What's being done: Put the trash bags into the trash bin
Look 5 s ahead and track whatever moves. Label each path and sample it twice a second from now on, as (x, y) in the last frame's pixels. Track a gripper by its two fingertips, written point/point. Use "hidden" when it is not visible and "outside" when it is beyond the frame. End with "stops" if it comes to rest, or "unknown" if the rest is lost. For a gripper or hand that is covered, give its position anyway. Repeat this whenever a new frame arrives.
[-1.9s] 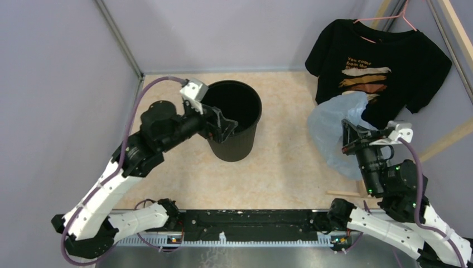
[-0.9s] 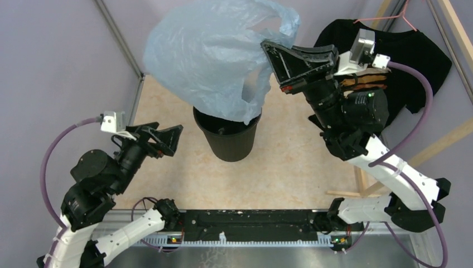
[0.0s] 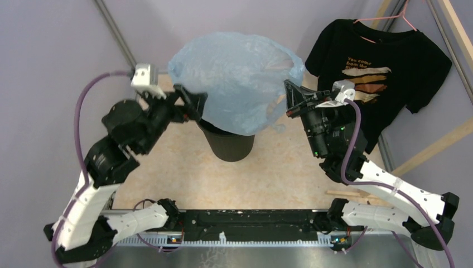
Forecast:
light blue plastic trash bag: (236, 81) (248, 81) (238, 91) (233, 97) (229, 102) (230, 100) (236, 97) (238, 98) (236, 99) (239, 102) (241, 104)
black trash bin: (228, 121) (228, 121) (221, 121) (217, 123) (216, 125) (221, 124) (230, 123) (235, 123) stops
robot's left gripper: (180, 93)/(205, 94) (200, 71)/(227, 72) (204, 109)/(225, 109) (207, 122)/(227, 122) (182, 109)/(206, 110) (181, 124)/(203, 124) (207, 130)/(225, 131) (176, 97)/(201, 95) (174, 61)/(197, 56) (225, 91)/(232, 91) (224, 110)/(231, 110)
robot's right gripper: (287, 79)/(288, 79) (288, 87)/(288, 87) (270, 87)/(271, 87) (247, 72)/(247, 72) (234, 89)/(234, 89) (230, 85)/(230, 85) (234, 75)/(234, 75) (244, 97)/(244, 97) (245, 110)/(245, 109) (244, 111)/(244, 111) (234, 91)/(234, 91)

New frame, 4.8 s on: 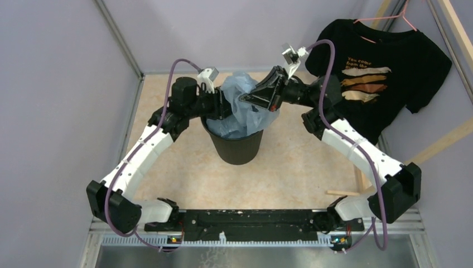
light blue plastic trash bag: (242, 106) (241, 102) (239, 101) (235, 101) (234, 101) (232, 100) (228, 104) (227, 110) (228, 117) (228, 115) (224, 114)
robot's left gripper: (229, 108)/(235, 109) (213, 104)/(228, 106) (199, 106)/(215, 114) (223, 105)/(235, 112) (228, 102)/(235, 107) (227, 103)/(227, 103) (216, 118)/(216, 118) (213, 122)/(213, 122) (218, 122)/(218, 122) stops
robot's right gripper: (239, 97)/(238, 97) (234, 92)/(234, 92) (231, 92)/(231, 92) (214, 87)/(215, 87) (212, 87)/(212, 87) (208, 93)/(213, 92) (236, 94)/(253, 86) (233, 89)/(240, 87) (228, 117)/(235, 115) (234, 109)/(248, 103) (229, 129)/(238, 124)

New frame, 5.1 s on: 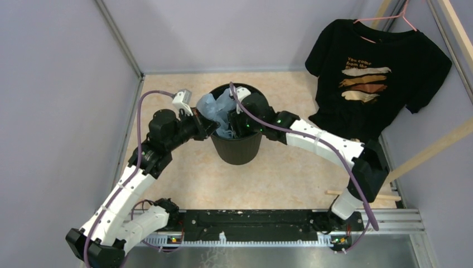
light blue plastic trash bag: (224, 114) (227, 113) (227, 113) (228, 113) (227, 113) (225, 114) (228, 115) (228, 118) (231, 117) (234, 116) (235, 117)
robot's left gripper: (219, 123)/(219, 123) (219, 123)/(219, 123) (220, 124)/(220, 124) (220, 124)/(220, 124) (220, 124)/(220, 124) (213, 124)/(224, 124) (186, 110)/(205, 109) (195, 113)/(197, 112) (187, 132)/(187, 132) (178, 125)/(178, 125) (186, 124)/(186, 124)
robot's right gripper: (228, 132)/(237, 127) (231, 123)/(247, 115) (222, 110)/(230, 111) (224, 101)/(227, 108) (216, 106)/(218, 113) (219, 106)/(219, 107) (217, 111)/(217, 111) (233, 115)/(233, 115) (282, 121)/(282, 121) (293, 96)/(294, 96) (285, 111)/(303, 112)

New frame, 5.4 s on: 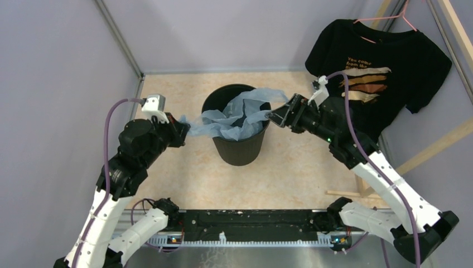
robot's left gripper: (189, 125)/(189, 125) (183, 128)/(201, 127) (197, 133)/(199, 132) (195, 134)/(199, 133) (197, 137)/(209, 133) (195, 129)/(203, 121) (191, 124)/(196, 117) (196, 129)/(196, 129) (203, 150)/(203, 150) (203, 148)/(203, 148) (194, 146)/(202, 144)
robot's right gripper: (266, 114)/(278, 118) (268, 111)/(268, 111) (272, 113)/(272, 113) (282, 119)/(282, 119) (279, 119)/(279, 119) (279, 118)/(279, 118) (278, 117)/(278, 117) (283, 120)/(283, 120) (291, 131)/(292, 131) (288, 132)/(288, 132) (278, 135)/(292, 131)

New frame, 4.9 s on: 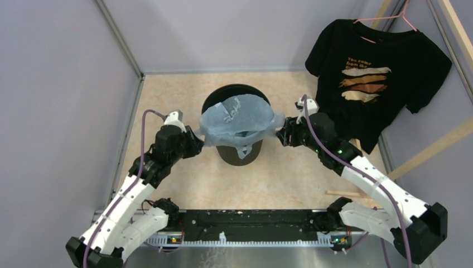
robot's left gripper: (197, 144)/(202, 143) (170, 148)/(191, 146) (183, 139)/(204, 140) (187, 135)/(204, 136) (189, 126)/(197, 127) (187, 130)/(206, 131) (191, 134)/(203, 135) (199, 131)/(199, 131) (196, 107)/(196, 107) (189, 95)/(189, 95) (202, 112)/(202, 112)
robot's right gripper: (277, 133)/(287, 130) (286, 138)/(303, 126) (262, 135)/(276, 119) (276, 93)/(277, 93) (265, 97)/(265, 97) (266, 94)/(266, 94) (263, 97)/(264, 97) (263, 95)/(263, 95) (266, 86)/(266, 86) (259, 83)/(259, 83) (261, 89)/(262, 89)

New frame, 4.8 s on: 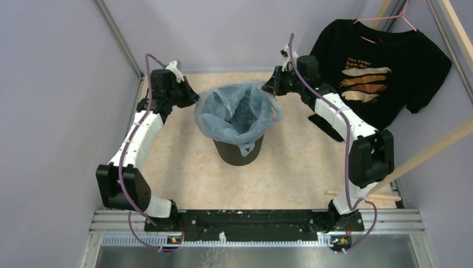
robot's left gripper: (199, 97)/(199, 97) (203, 118)/(203, 118) (188, 123)/(200, 119) (185, 139)/(199, 133) (207, 157)/(208, 156) (209, 163)/(212, 161) (181, 153)/(197, 144) (204, 92)/(223, 95) (237, 118)/(249, 122) (237, 141)/(243, 142) (239, 144)/(244, 145)
robot's right gripper: (262, 88)/(263, 88) (261, 94)/(262, 94) (267, 105)/(275, 105) (276, 116)/(290, 116) (272, 138)/(274, 139) (267, 142)/(272, 143) (287, 119)/(305, 119) (286, 128)/(303, 127) (286, 135)/(303, 134) stops

